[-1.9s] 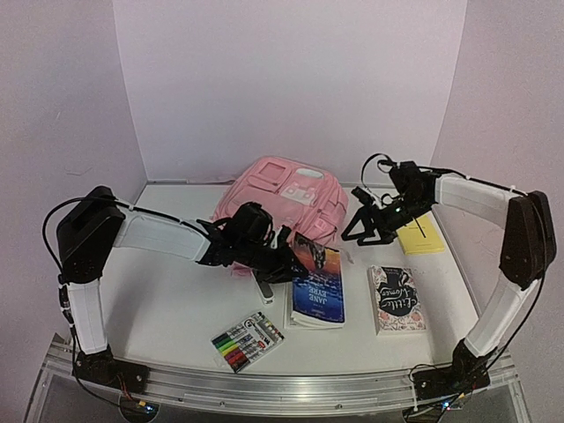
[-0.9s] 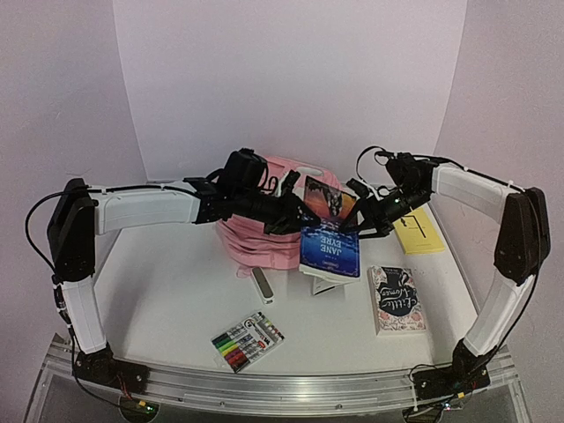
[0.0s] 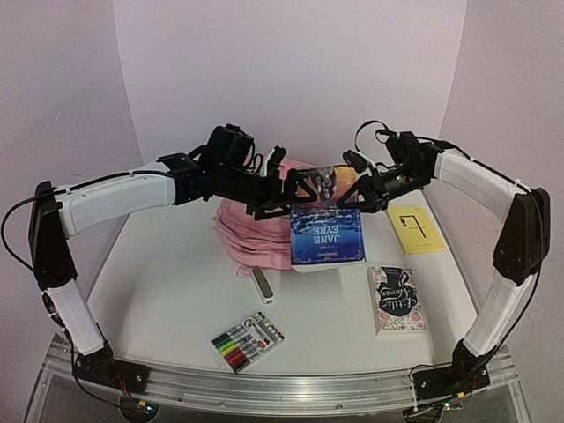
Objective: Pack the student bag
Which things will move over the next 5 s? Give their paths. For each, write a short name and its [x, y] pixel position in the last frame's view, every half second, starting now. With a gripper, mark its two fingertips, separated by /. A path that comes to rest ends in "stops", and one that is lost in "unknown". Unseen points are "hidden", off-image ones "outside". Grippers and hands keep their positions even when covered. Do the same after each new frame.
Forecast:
blue Jane Eyre book: [327, 218] [315, 206] [311, 186] [300, 182] [293, 177] [286, 170] [277, 164] [267, 158] [263, 158] [260, 172] [258, 184]
robot's left gripper: [289, 210]/[316, 198] [280, 220]/[303, 204] [293, 204]/[305, 187] [287, 205]/[295, 184] [293, 192]/[297, 169] [284, 193]/[286, 169] [267, 196]/[270, 172] [244, 219]/[252, 196] [252, 209]/[256, 187] [245, 194]/[247, 177] [246, 194]/[246, 187]
robot's right gripper: [339, 205]/[340, 208] [329, 194]/[329, 196] [322, 169]/[322, 173] [313, 165]/[312, 169] [310, 151]/[309, 155] [298, 147]/[297, 153] [285, 144]/[285, 150] [279, 137]/[278, 143] [278, 134]/[276, 142] [275, 149]/[274, 157] [282, 159]/[284, 176]

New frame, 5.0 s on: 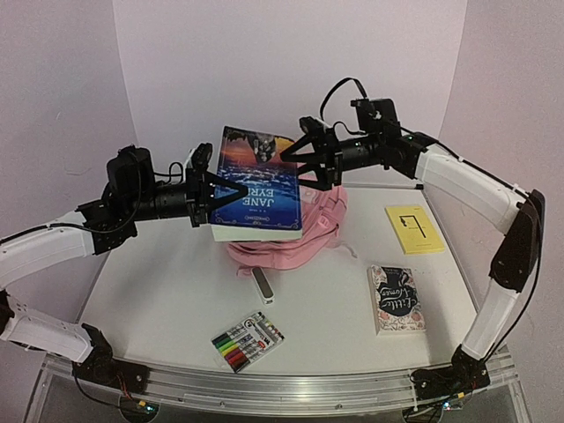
blue Jane Eyre book: [258, 185] [208, 226] [171, 234] [169, 238] [176, 233] [216, 232] [243, 217] [267, 203] [267, 204] [267, 210] [267, 209]
pink backpack: [280, 213] [280, 213] [280, 213] [280, 213] [280, 213] [278, 216] [276, 218] [273, 221] stops
robot's left gripper: [245, 196]/[246, 189] [198, 234]/[202, 227] [165, 240]/[170, 233] [165, 242]/[170, 234] [174, 239]/[179, 232] [213, 239]/[217, 232] [255, 215]/[258, 209] [271, 206]/[274, 199] [259, 215]/[268, 195] [262, 216]/[266, 206] [265, 215]/[271, 204]
robot's right gripper: [284, 157]/[288, 178] [299, 175]/[317, 167] [257, 246]/[266, 233] [259, 251]/[266, 237] [263, 238]/[263, 238] [267, 176]/[267, 176] [264, 169]/[264, 169] stops

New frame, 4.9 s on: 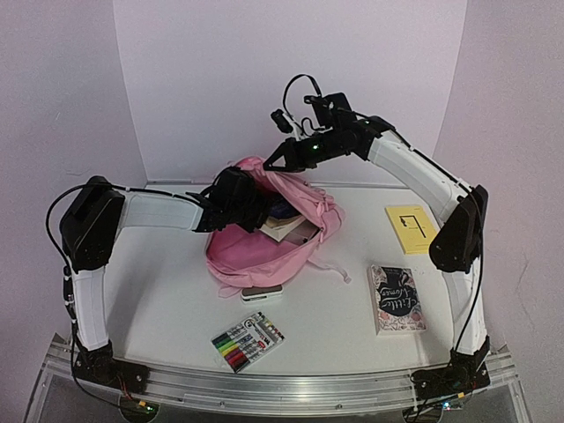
blue Jane Eyre book: [267, 209] [268, 210] [273, 206] [276, 202] [277, 199] hidden hidden hidden hidden hidden hidden
floral Little Women book: [397, 300] [397, 300] [397, 300] [397, 300] [397, 300] [397, 300] [397, 300] [395, 300] [383, 304] [374, 307] [374, 304]
robot's left gripper: [267, 214]/[272, 203] [253, 222]/[259, 211] [266, 226]/[271, 218] [274, 217]/[277, 213] [252, 219]/[264, 204] [214, 220]/[231, 198] [267, 230]/[294, 223] [292, 253]/[318, 252] [317, 271]/[340, 271] [328, 303]/[349, 303] [338, 294]/[359, 292]
robot's right gripper: [266, 166]/[266, 166] [265, 168]/[265, 168] [263, 173]/[263, 173] [263, 174]/[263, 174] [278, 158]/[278, 158] [285, 196]/[301, 199] [393, 238]/[410, 233] [405, 299]/[417, 292] [372, 283]/[385, 289] [374, 278]/[390, 289] [369, 286]/[384, 299]

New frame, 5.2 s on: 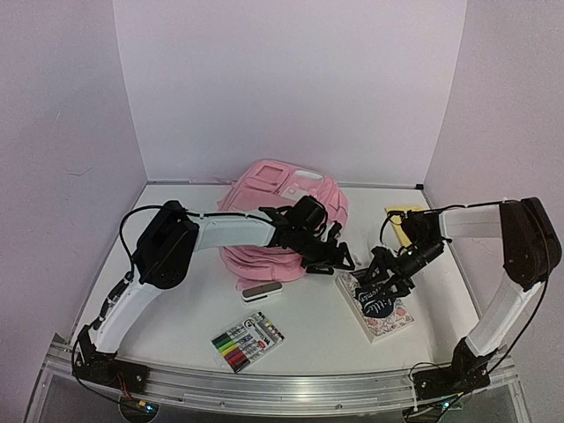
floral Little Women book: [375, 303] [377, 302] [370, 299] [364, 297] [356, 290] [349, 281] [346, 243] [347, 220] [351, 208] [343, 194] [323, 193]
robot's left gripper: [332, 273]/[353, 269] [330, 294]/[352, 292] [341, 294]/[360, 290] [348, 281]/[356, 279] [352, 276]/[356, 274] [340, 263]/[343, 262] [339, 212]/[341, 210] [335, 198]/[337, 196] [334, 188]/[337, 186] [312, 192]/[330, 175] [314, 197]/[325, 184]
robot's right gripper: [362, 283]/[376, 296] [381, 259]/[400, 269] [377, 291]/[393, 305] [371, 294]/[385, 308] [369, 288]/[382, 304] [372, 245]/[386, 261] [376, 217]/[379, 230] [365, 204]/[370, 217] [360, 188]/[363, 199] [356, 168]/[356, 172] [340, 163]/[340, 166]

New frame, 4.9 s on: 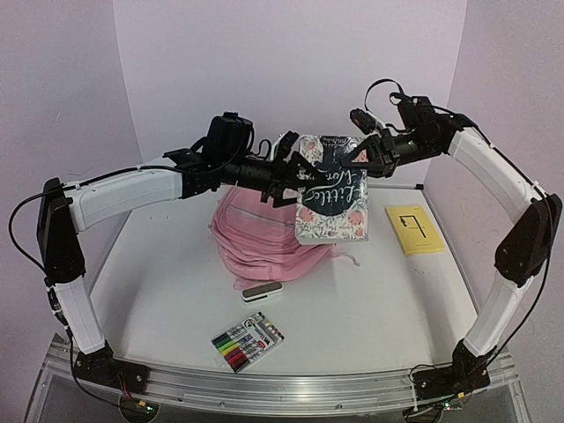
floral Little Women book: [332, 189] [299, 204] [245, 206] [201, 217] [177, 226] [176, 233] [175, 239] [176, 240] [177, 244] [210, 241] [235, 236]
robot's left gripper: [311, 197]/[326, 181] [307, 197]/[309, 193] [231, 206]/[236, 201] [177, 220]/[182, 213] [168, 226]/[173, 220] [169, 246]/[174, 240] [168, 243]/[172, 236] [168, 243]/[173, 236] [171, 248]/[175, 241] [203, 243]/[207, 237] [231, 234]/[234, 229]
robot's right gripper: [343, 164]/[343, 167] [328, 171]/[330, 177] [275, 205]/[289, 196] [252, 254]/[259, 241] [258, 260]/[260, 256] [256, 244]/[257, 242] [253, 248]/[257, 242] [255, 258]/[260, 250] [258, 249]/[258, 249] [256, 197]/[256, 197] [259, 176]/[259, 176]

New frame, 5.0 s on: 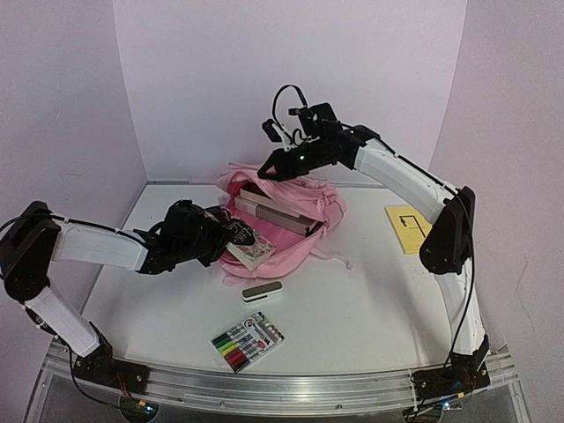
floral Little Women book: [234, 236] [256, 228] [257, 229] [257, 231] [258, 232] [260, 231] [260, 232] [262, 238] hidden hidden hidden
robot's left gripper: [229, 238]/[232, 232] [252, 230]/[254, 224] [251, 243]/[260, 220] [228, 234]/[246, 207] [251, 248]/[271, 235] [273, 267]/[293, 263] [284, 247]/[291, 246] [260, 251]/[282, 245] [224, 221]/[251, 207] [241, 217]/[270, 206] [242, 217]/[271, 206]
robot's right gripper: [260, 175]/[260, 175] [259, 181]/[259, 181] [261, 182]/[261, 182] [265, 179]/[265, 179] [266, 178]/[266, 178] [266, 180]/[266, 180] [267, 187]/[267, 187] [270, 205]/[270, 205] [273, 237]/[284, 232] [336, 230]/[345, 224] [336, 247]/[343, 241]

